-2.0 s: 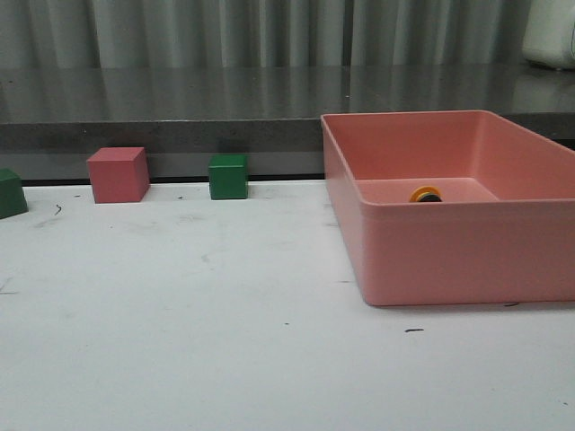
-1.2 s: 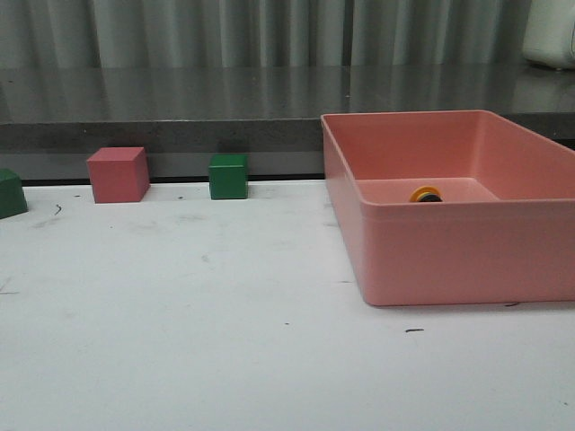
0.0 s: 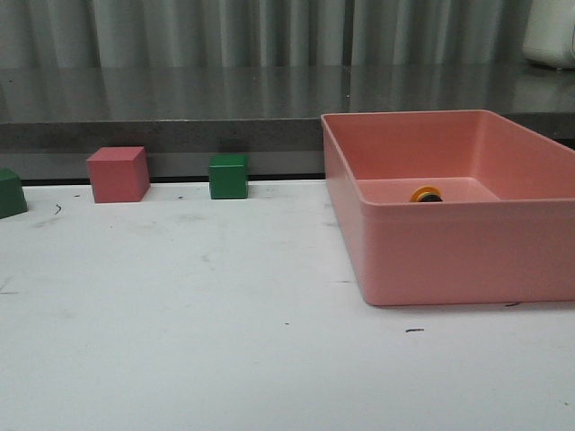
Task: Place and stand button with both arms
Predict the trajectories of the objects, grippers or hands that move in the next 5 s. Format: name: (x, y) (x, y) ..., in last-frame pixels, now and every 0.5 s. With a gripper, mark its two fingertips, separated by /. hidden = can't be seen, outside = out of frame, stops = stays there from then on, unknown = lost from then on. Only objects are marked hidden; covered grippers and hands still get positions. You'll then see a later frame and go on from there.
yellow-capped push button switch: (434, 214) (434, 214) (434, 214) (434, 214) (434, 214) (434, 214) (436, 214) (442, 214) (451, 176) (413, 103) (210, 111)
robot's right gripper: outside outside outside outside (421, 121)/(486, 125) (409, 183)/(468, 185) (409, 213)/(453, 214) (420, 224)/(452, 225) (421, 189)/(453, 190) (387, 94)/(422, 97) (151, 116)/(194, 120)

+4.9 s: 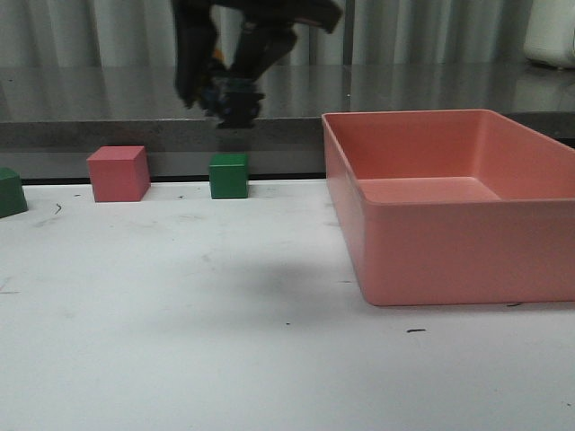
yellow-capped push button switch: (228, 92) (127, 195) (143, 234) (158, 271) stops
robot's right gripper: (187, 99)/(228, 104) (91, 210)/(136, 207) (139, 279)/(178, 274) (125, 277)/(173, 273) (114, 137)/(143, 139) (152, 73)/(152, 73) outside outside outside outside outside

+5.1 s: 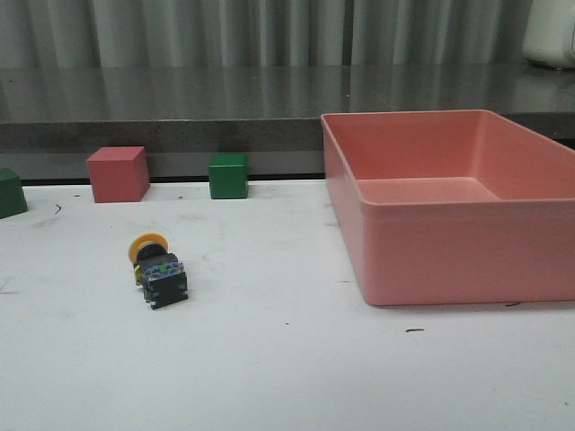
yellow-capped push button switch: (158, 271) (158, 271) (158, 271) (158, 271) (163, 272) (147, 239) (111, 186) (88, 162) (85, 189) (98, 227) (101, 246)
robot's left gripper: outside (10, 149)/(92, 126) (103, 239)/(178, 215) (125, 289)/(197, 266) (147, 296)/(189, 282) (133, 283)/(173, 274) (107, 184)/(144, 180) (75, 183)/(112, 182) (85, 206)/(118, 216) (99, 243)/(130, 256) (104, 263)/(134, 277)

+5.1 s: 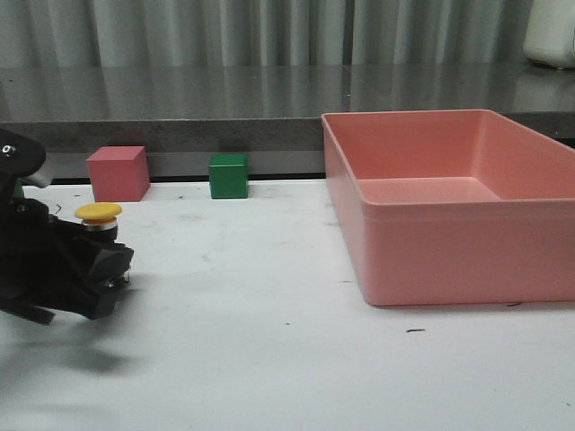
yellow-capped push button switch: (102, 250) (97, 255) (92, 261) stops
robot's left gripper: (102, 264)/(133, 278) (95, 271)/(127, 285) (89, 271)/(130, 288) (72, 253)/(118, 270) outside/(43, 131) outside outside outside outside outside outside

